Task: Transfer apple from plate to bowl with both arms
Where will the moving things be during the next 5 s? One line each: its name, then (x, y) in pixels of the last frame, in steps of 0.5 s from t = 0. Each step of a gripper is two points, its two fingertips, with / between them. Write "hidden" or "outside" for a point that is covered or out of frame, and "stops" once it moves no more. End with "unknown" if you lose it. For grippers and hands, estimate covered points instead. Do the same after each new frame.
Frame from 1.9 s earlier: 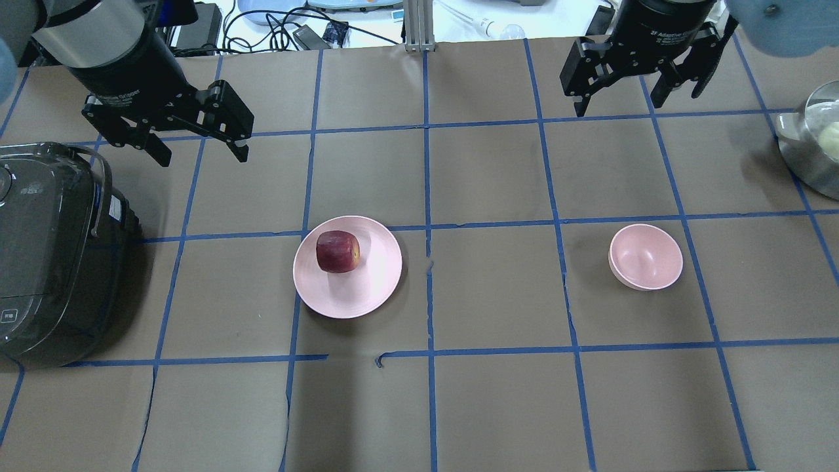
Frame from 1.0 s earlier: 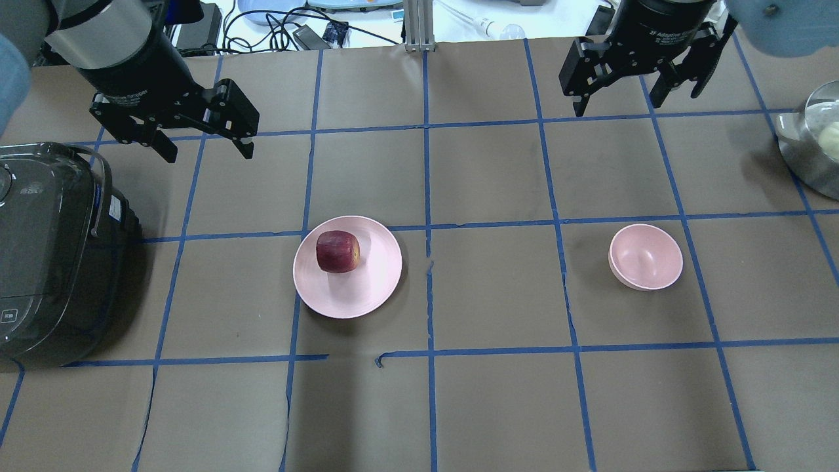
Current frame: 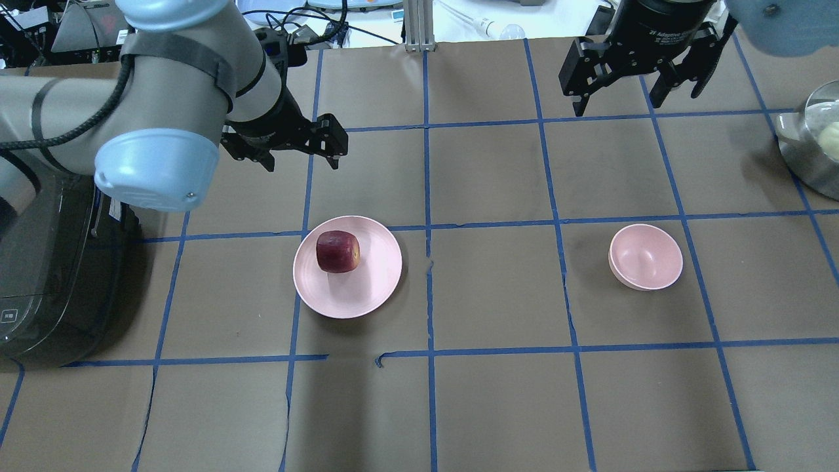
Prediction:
red apple: (338, 252) (338, 252) (338, 252) (338, 252) (338, 252) (340, 253) (346, 236) (350, 198) (352, 156) (362, 143) (364, 138)
robot's left gripper: (276, 168)/(334, 165) (296, 215)/(347, 212) (308, 235)/(355, 233) (312, 246)/(358, 245) (316, 256)/(360, 255) (326, 261)/(361, 260) (334, 240)/(370, 239) (340, 196)/(377, 196) (340, 153)/(382, 155) (348, 145)/(393, 148) (347, 139)/(391, 139)
robot's right gripper: (582, 107)/(652, 101) (584, 108)/(655, 102) (584, 109)/(654, 103) (581, 98)/(651, 93) (576, 93)/(646, 91) (573, 92)/(643, 92) (573, 92)/(643, 93) (576, 97)/(646, 96) (635, 120)/(701, 117) (678, 197)/(732, 199) (652, 246)/(691, 249)

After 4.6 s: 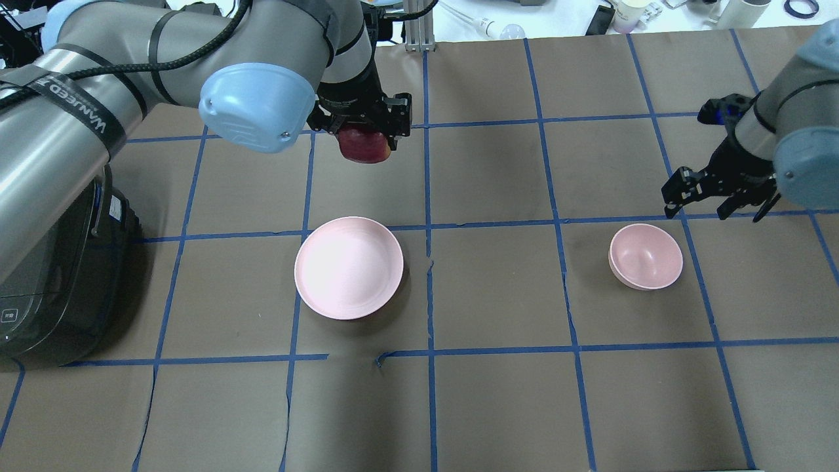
red apple: (364, 140) (364, 138) (364, 135) (364, 134) (359, 137) (353, 139) (396, 154) (447, 172) (483, 189) (493, 203) (501, 226)
small pink bowl: (645, 257) (639, 249) (633, 242) (607, 226) (517, 226) (500, 235) stops
robot's left gripper: (347, 143)/(391, 145) (347, 138)/(391, 139) (346, 137)/(390, 137) (347, 137)/(391, 138) (343, 142)/(387, 143) (336, 141)/(380, 142) (353, 150)/(396, 146) (426, 173)/(465, 158) (468, 198)/(506, 185) (477, 214)/(513, 203) (473, 222)/(515, 212)
robot's right gripper: (671, 213)/(720, 216) (652, 250)/(684, 252) (666, 245)/(668, 245) (637, 224)/(639, 224) (550, 222)/(552, 222) (527, 230)/(536, 231) (552, 191)/(595, 194) (605, 142)/(671, 142) (622, 126)/(696, 124) stops

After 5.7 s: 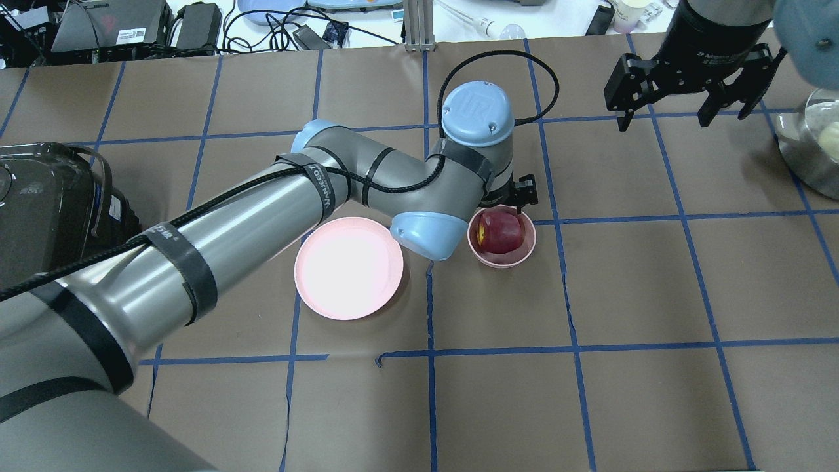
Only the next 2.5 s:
robot's left gripper: (452, 192)/(503, 187) (352, 130)/(409, 131) (233, 136)/(299, 134) (198, 140)/(265, 135) (189, 147)/(258, 143) (191, 153)/(259, 149)

